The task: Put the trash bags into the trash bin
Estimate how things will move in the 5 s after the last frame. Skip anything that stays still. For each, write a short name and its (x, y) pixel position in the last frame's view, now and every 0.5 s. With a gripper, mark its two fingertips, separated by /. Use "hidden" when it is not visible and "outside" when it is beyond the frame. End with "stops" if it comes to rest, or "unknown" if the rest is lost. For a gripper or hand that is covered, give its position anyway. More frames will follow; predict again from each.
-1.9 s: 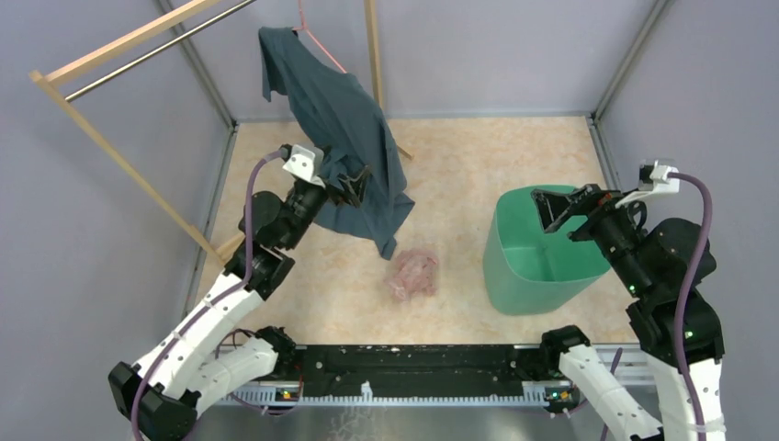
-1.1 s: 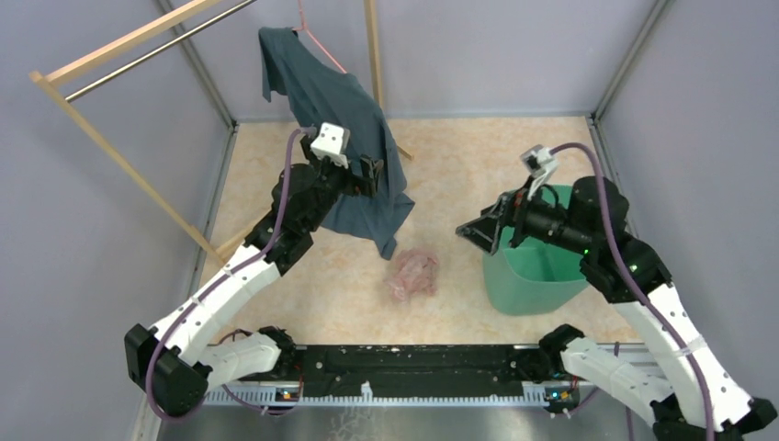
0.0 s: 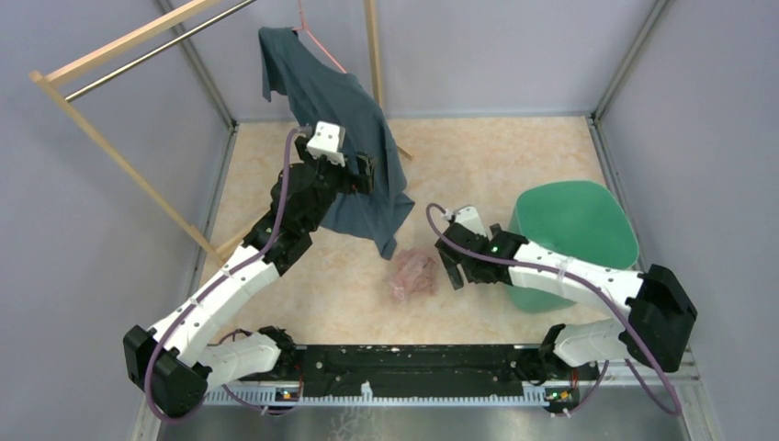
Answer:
pink plastic trash bag: (414, 275) (414, 275) (414, 275) (414, 275) (413, 271) (411, 242) (409, 233) (406, 219) (425, 228) (403, 281) (446, 272)
robot's left gripper: (337, 149)/(375, 158) (365, 157)/(399, 171) (397, 198)/(423, 214) (409, 250)/(429, 273) (412, 259)/(412, 259) (401, 233)/(401, 233) (401, 233)/(401, 233) (368, 209)/(368, 209) (395, 220)/(395, 220) (381, 265)/(389, 267) (343, 270)/(368, 266)
robot's right gripper: (463, 274)/(498, 260) (446, 267)/(480, 258) (446, 266)/(481, 258) (455, 263)/(491, 255) (444, 272)/(476, 261) (435, 261)/(458, 245) (434, 252)/(439, 249) (474, 245)/(475, 244) (479, 241)/(479, 240) (447, 281)/(447, 281) (462, 233)/(462, 233)

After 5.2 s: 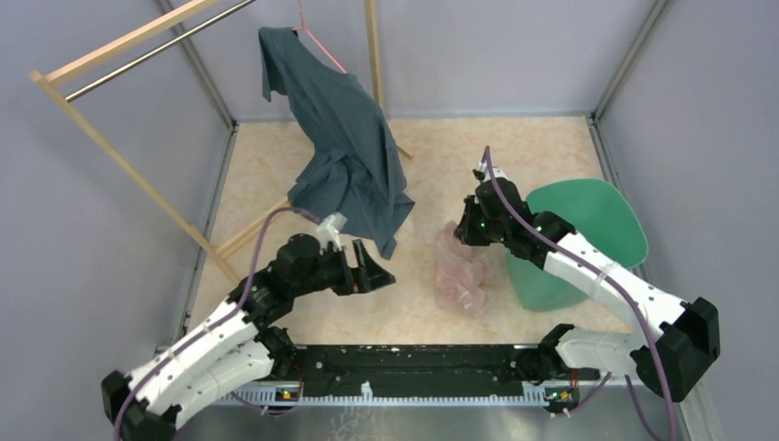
pink plastic trash bag: (464, 268) (460, 264) (444, 248) (438, 254) (443, 261) (439, 275) (415, 281) (408, 280) (410, 272) (415, 259) (418, 258)
robot's left gripper: (372, 282)/(394, 279) (450, 307)/(483, 318) (409, 303)/(424, 304) (405, 293)/(437, 298) (410, 282)/(410, 282) (385, 281)/(405, 283) (379, 266)/(407, 274) (373, 264)/(403, 267) (366, 238)/(393, 237) (362, 233)/(394, 236) (390, 312)/(419, 315)
robot's right gripper: (456, 232)/(457, 232) (452, 228)/(452, 228) (459, 232)/(460, 232) (449, 255)/(449, 255) (449, 248)/(449, 248) (436, 246)/(436, 246) (414, 255)/(415, 255) (415, 249)/(415, 249) (440, 240)/(440, 240) (457, 247)/(457, 247) (451, 247)/(451, 247)

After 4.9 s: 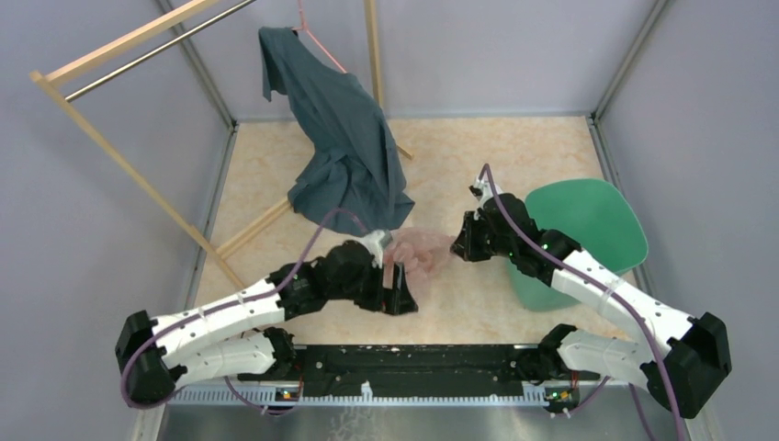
pink plastic trash bag: (419, 258) (417, 257) (420, 261) (414, 263) (419, 220) (419, 258) (416, 255) (414, 255) (412, 257) (472, 81) (425, 240)
robot's left gripper: (388, 300)/(416, 306) (397, 292)/(421, 290) (402, 299)/(425, 297) (398, 292)/(401, 292) (403, 240)/(403, 240) (383, 288)/(390, 289) (380, 297)/(406, 296) (401, 297)/(406, 297) (379, 285)/(379, 285) (397, 152)/(397, 152) (393, 213)/(393, 213)
robot's right gripper: (452, 248)/(453, 248) (451, 248)/(451, 248) (450, 249)/(450, 249) (452, 247)/(452, 247) (465, 239)/(465, 239) (460, 268)/(460, 268) (455, 263)/(456, 263) (455, 263)/(455, 263) (461, 267)/(462, 267) (526, 144)/(526, 144) (457, 198)/(458, 198)

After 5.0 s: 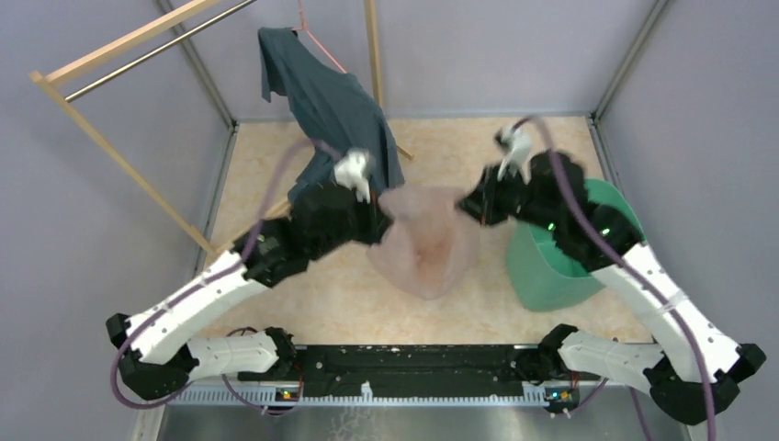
pink plastic trash bag: (425, 240) (409, 254) (416, 169) (395, 221) (416, 171) (397, 251) (463, 92) (391, 227) (465, 156) (389, 189) (408, 207)
robot's left gripper: (392, 218)/(392, 218) (374, 249)/(374, 249) (362, 168)/(362, 168) (344, 297)/(344, 297) (357, 139)/(357, 139) (350, 292)/(350, 292) (379, 160)/(379, 160) (354, 263)/(354, 263) (351, 221)/(351, 221) (337, 226)/(337, 226) (423, 246)/(423, 246)
robot's right gripper: (458, 204)/(458, 204) (460, 230)/(461, 230) (475, 160)/(475, 160) (457, 267)/(458, 267) (486, 139)/(486, 139) (461, 270)/(461, 269) (524, 159)/(524, 159) (458, 234)/(458, 233) (466, 212)/(466, 212) (450, 220)/(450, 220) (431, 248)/(431, 247)

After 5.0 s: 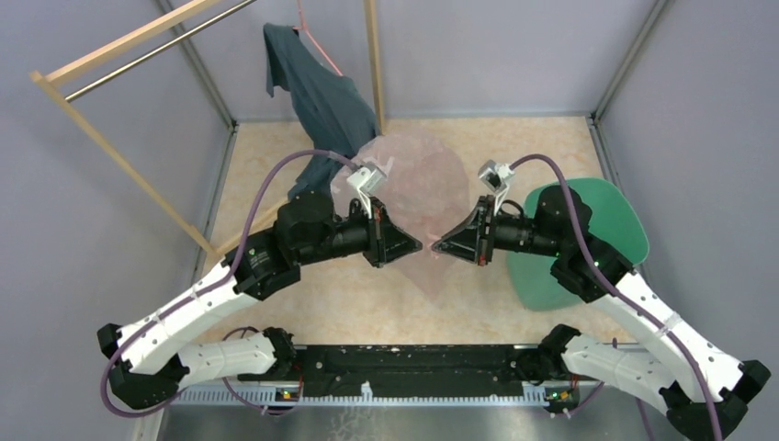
pink plastic trash bag: (409, 202) (398, 278) (395, 286) (398, 262) (403, 263) (401, 261) (401, 265) (413, 256) (502, 213) (653, 161) (702, 214)
robot's left gripper: (421, 244)/(421, 244) (385, 238)/(385, 238) (425, 237)/(425, 237) (427, 230)/(427, 230) (431, 227)/(431, 227) (423, 217)/(423, 217) (435, 223)/(435, 223) (425, 210)/(446, 213) (374, 190)/(402, 195) (486, 203)/(519, 210) (513, 209)/(541, 217)
robot's right gripper: (433, 245)/(433, 244) (415, 252)/(415, 252) (421, 246)/(422, 245) (422, 240)/(430, 232) (420, 242)/(443, 221) (424, 243)/(450, 220) (399, 242)/(423, 221) (415, 226)/(415, 226) (537, 159)/(538, 159) (775, 139)/(775, 139) (764, 153)/(764, 153)

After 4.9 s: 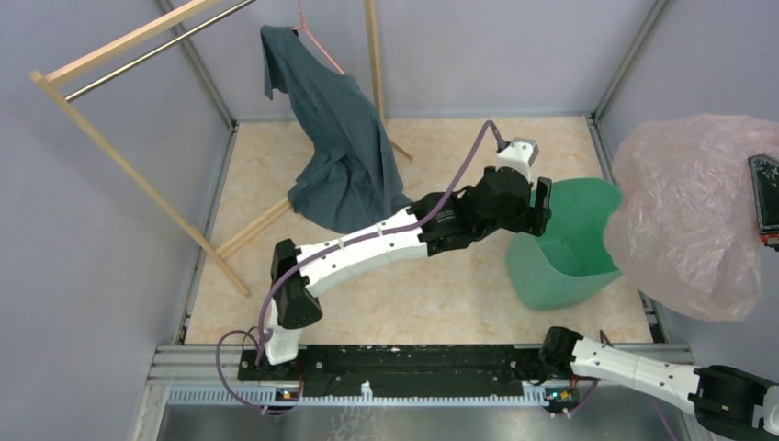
pink plastic trash bag: (696, 211) (710, 221) (623, 197) (510, 186) (470, 200) (466, 222) (468, 228) (464, 235) (454, 237) stops
green trash bin: (576, 244) (567, 245) (521, 255) (467, 261) (440, 262) stops
robot's left gripper: (515, 204)/(547, 212) (523, 216)/(527, 217) (486, 215)/(486, 215) (415, 224)/(415, 224) (389, 225)/(389, 225) (349, 221)/(385, 225) (371, 186)/(404, 193) (426, 232)/(441, 236) (392, 218)/(421, 222) (389, 201)/(408, 217) (443, 240)/(462, 251)
robot's right gripper: (761, 153)/(761, 153) (760, 154)/(760, 154) (645, 146)/(645, 146) (517, 133)/(517, 133) (481, 161)/(481, 161) (488, 193)/(488, 193) (479, 209)/(479, 208) (462, 184)/(463, 184) (429, 189)/(429, 188) (435, 184)/(436, 184) (431, 180)/(432, 180)

